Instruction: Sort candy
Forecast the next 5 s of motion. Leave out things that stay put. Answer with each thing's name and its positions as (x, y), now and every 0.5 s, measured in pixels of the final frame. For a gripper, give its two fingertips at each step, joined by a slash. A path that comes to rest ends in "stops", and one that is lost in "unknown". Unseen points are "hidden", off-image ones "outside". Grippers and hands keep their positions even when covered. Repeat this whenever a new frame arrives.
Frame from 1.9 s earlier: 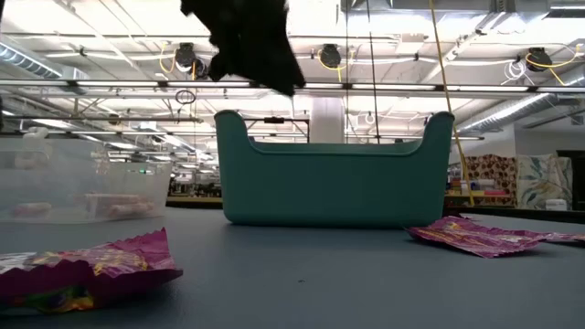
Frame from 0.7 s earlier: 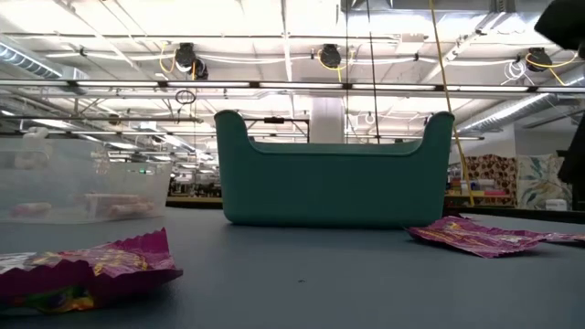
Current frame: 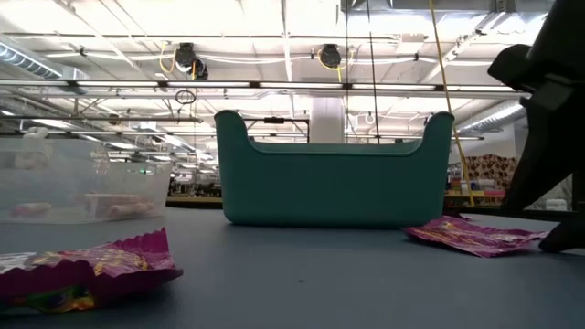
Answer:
purple Skittles packet: (473, 236) (462, 235) (438, 215) (415, 195) (409, 193) (399, 179) (386, 161) (380, 92) hidden hidden hidden
robot's left gripper: outside outside outside (359, 70)/(399, 45) (369, 168)/(399, 188) (374, 167)/(375, 167) (376, 125)/(376, 125) (364, 48)/(364, 48) outside outside outside
robot's right gripper: (529, 253)/(498, 220) (503, 256)/(501, 254) (497, 192)/(497, 192) (468, 170)/(468, 170) (457, 167)/(457, 167) (476, 159)/(466, 152) (453, 144)/(430, 125) (494, 146)/(462, 125) outside outside outside

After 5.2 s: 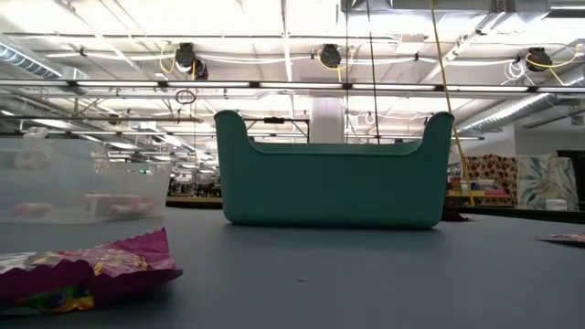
purple Skittles packet: hidden hidden hidden hidden hidden hidden (318, 36) (311, 118) (305, 137) (301, 143) hidden
robot's left gripper: outside outside outside outside outside outside (303, 25)/(303, 25) (304, 97)/(304, 97) (295, 123)/(295, 123) (290, 136)/(291, 136) (289, 140)/(295, 135)

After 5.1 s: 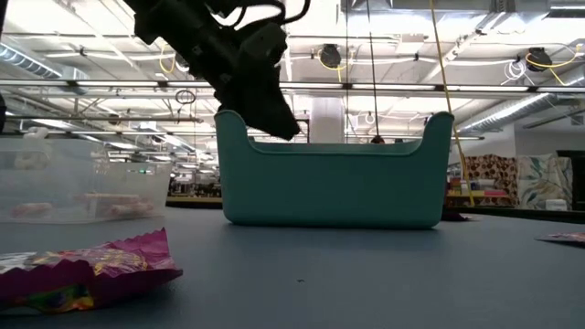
purple Skittles packet: (84, 272) (84, 272) (84, 272) (84, 272) (99, 270) (175, 257) (225, 251) (232, 251) (245, 248) (250, 182) (254, 177)
robot's left gripper: (291, 137)/(297, 132) (301, 72)/(303, 55) outside (92, 3)/outside outside (74, 276)/(26, 287) (168, 250)/(149, 254) (170, 249)/(152, 252) (163, 250)/(141, 254) (171, 113)/(140, 97) (180, 221)/(165, 237)
robot's right gripper: outside outside outside outside outside (299, 204)/(249, 149) (330, 251)/(296, 201) (304, 258)/(284, 229) (321, 249)/(321, 248) (320, 165)/(320, 165) (320, 155)/(320, 155)

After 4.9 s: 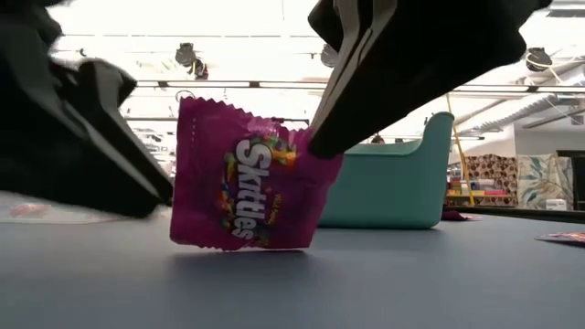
purple Skittles packet: (251, 177) (265, 178) (242, 129) hidden hidden hidden hidden hidden hidden hidden hidden
robot's left gripper: (169, 199)/(150, 211) (218, 237)/(214, 251) (220, 219)/(220, 220) outside outside outside outside outside outside outside outside
robot's right gripper: (320, 155)/(320, 155) (321, 156)/(321, 156) (346, 152)/(336, 147) (442, 64)/(412, 58) outside outside outside stops

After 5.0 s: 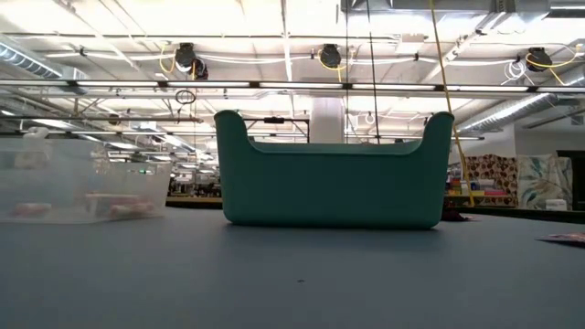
purple Skittles packet: hidden (311, 17) (326, 72) (313, 115) (305, 128) hidden hidden hidden hidden hidden hidden
robot's left gripper: outside (298, 11)/(298, 11) (319, 99)/(319, 99) (316, 137)/(316, 137) (308, 143)/(309, 143) (306, 130)/(314, 124) (287, 70)/(292, 57) outside outside outside outside
robot's right gripper: outside outside (516, 14)/(487, 8) outside outside outside outside outside outside outside outside

